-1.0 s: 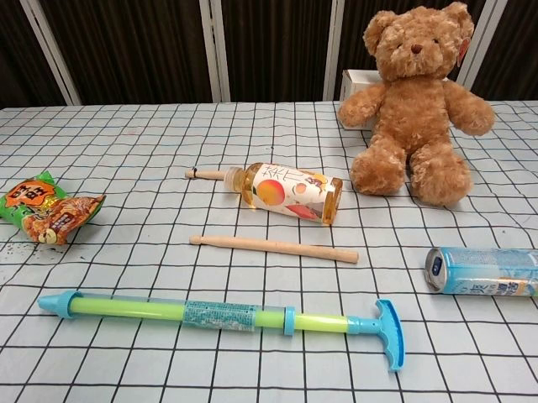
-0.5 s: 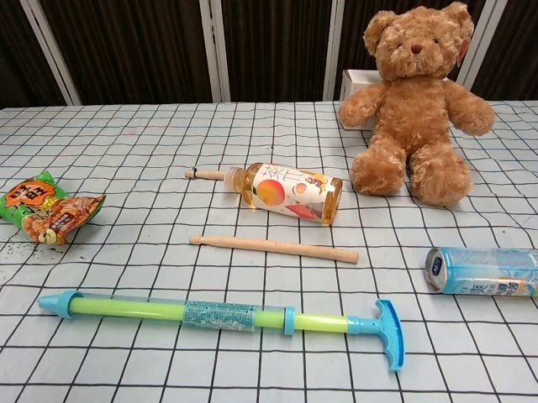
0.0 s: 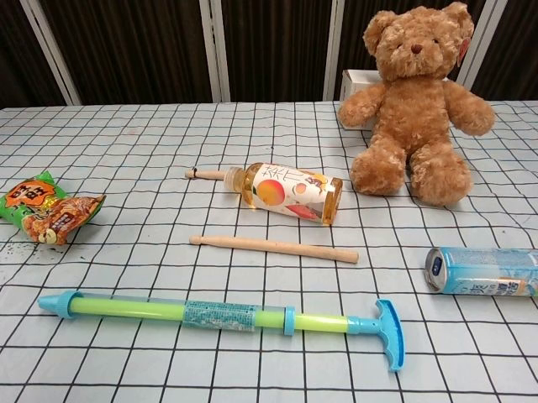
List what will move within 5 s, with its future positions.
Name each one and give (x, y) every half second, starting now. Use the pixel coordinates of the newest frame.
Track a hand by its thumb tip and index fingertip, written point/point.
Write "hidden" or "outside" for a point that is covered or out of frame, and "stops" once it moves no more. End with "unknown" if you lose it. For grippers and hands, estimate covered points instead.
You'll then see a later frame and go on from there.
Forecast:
black robot hand with orange thumb: outside outside outside (497, 136)/(506, 116) (478, 132)/(491, 112) (469, 127)/(481, 106) (466, 125)/(476, 107) (465, 120)/(473, 102) (465, 116)/(472, 97) (465, 122)/(472, 103) (461, 118)/(469, 98)

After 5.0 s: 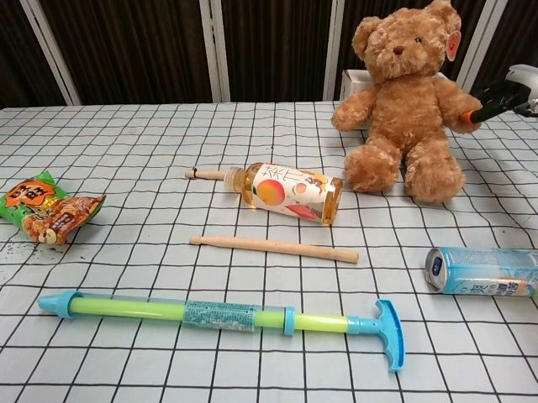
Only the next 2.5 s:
black robot hand with orange thumb: (461, 118)/(469, 98) (465, 117)/(472, 97) (471, 120)/(477, 102) (477, 132)/(488, 111) outside outside

